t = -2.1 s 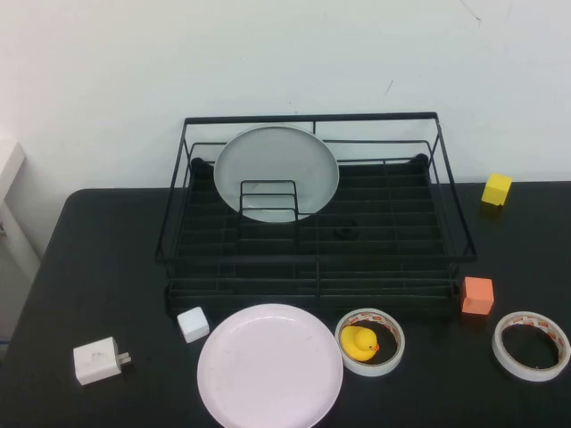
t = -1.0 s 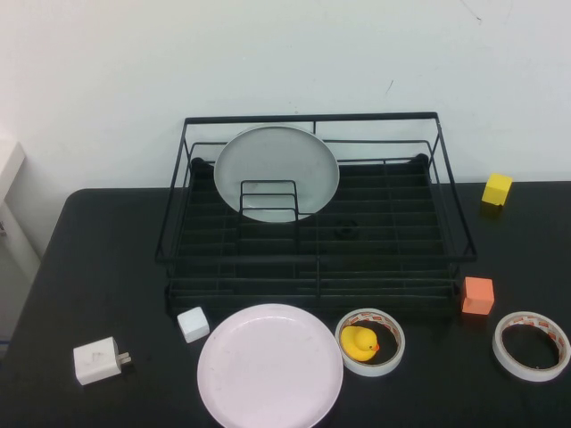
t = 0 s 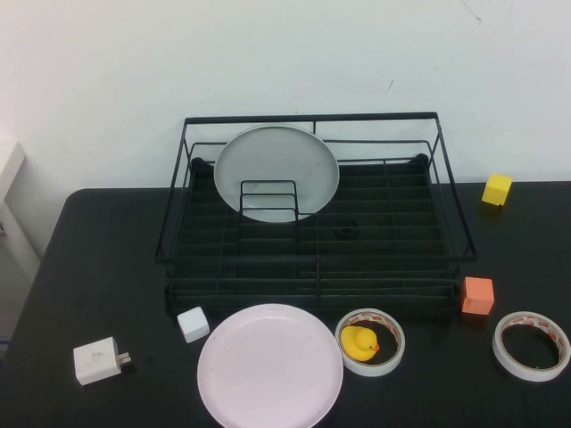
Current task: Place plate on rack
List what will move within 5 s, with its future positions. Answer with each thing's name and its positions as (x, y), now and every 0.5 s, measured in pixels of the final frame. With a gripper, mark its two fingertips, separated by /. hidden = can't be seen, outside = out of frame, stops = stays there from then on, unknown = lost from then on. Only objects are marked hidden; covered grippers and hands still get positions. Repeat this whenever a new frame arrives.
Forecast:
robot's left gripper: outside outside outside (60, 391)/(61, 391) (78, 405)/(78, 405) (71, 424)/(71, 424) (72, 415)/(72, 415) (74, 414)/(74, 414) (76, 413)/(76, 413) stops
robot's right gripper: outside outside outside outside (493, 345)/(493, 345) (353, 394)/(353, 394) (315, 406)/(335, 405) (320, 385)/(341, 386) (323, 373)/(344, 375) (323, 388)/(344, 390) (323, 393)/(343, 397)

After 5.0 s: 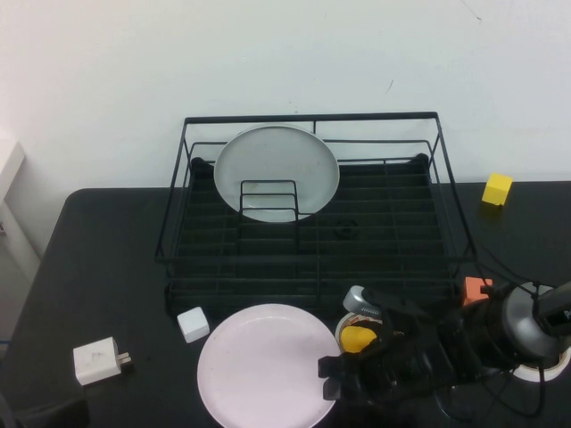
pink plate: (269, 368) (264, 368) (245, 392) (210, 332) (183, 339) (166, 346) (150, 345) (145, 344) (161, 358) (119, 277) (62, 145)
robot's left gripper: (80, 414)/(80, 414) (80, 413)/(80, 413) (81, 413)/(81, 413) (98, 400)/(138, 376) (43, 379)/(98, 358) (18, 364)/(67, 351) (40, 362)/(45, 361) (37, 366)/(40, 366) (43, 354)/(44, 354) outside outside
robot's right gripper: (323, 393)/(343, 397) (320, 392)/(328, 393) (314, 387)/(315, 387) (289, 297)/(290, 297) (275, 295)/(276, 294) (263, 298)/(264, 298) (252, 294)/(253, 294) (242, 301)/(248, 291) (214, 292)/(228, 259) (285, 113)/(283, 92) (439, 201)/(439, 200)

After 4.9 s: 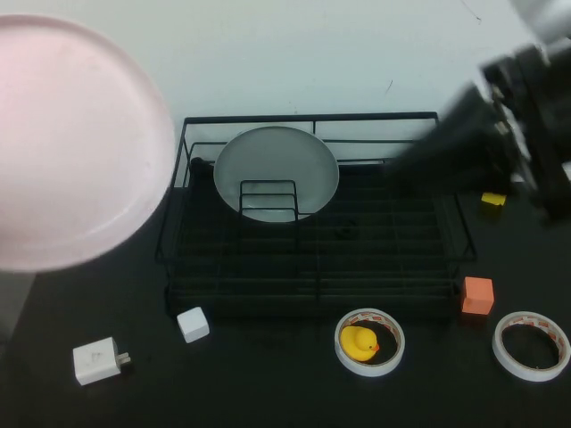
pink plate: (34, 143) (176, 155) (232, 116) (270, 128) (290, 141) (279, 141) (276, 166) (280, 182) (270, 186) stops
robot's left gripper: outside (143, 72)/(143, 72) (225, 46)/(225, 46) (273, 67)/(273, 68) (293, 89)/(293, 90) (280, 90)/(280, 90) (275, 116)/(276, 119) (266, 96)/(280, 141) (252, 111)/(273, 151) (240, 121)/(267, 156) (190, 84)/(218, 105)
robot's right gripper: (399, 174)/(399, 173) (569, 262)/(569, 261) outside outside outside outside outside outside outside outside outside

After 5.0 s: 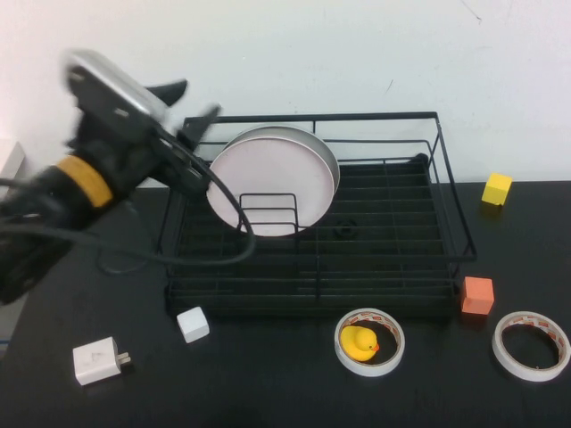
robot's left gripper: (190, 84)/(218, 105) (37, 58)/(38, 58) outside outside outside outside outside outside stops

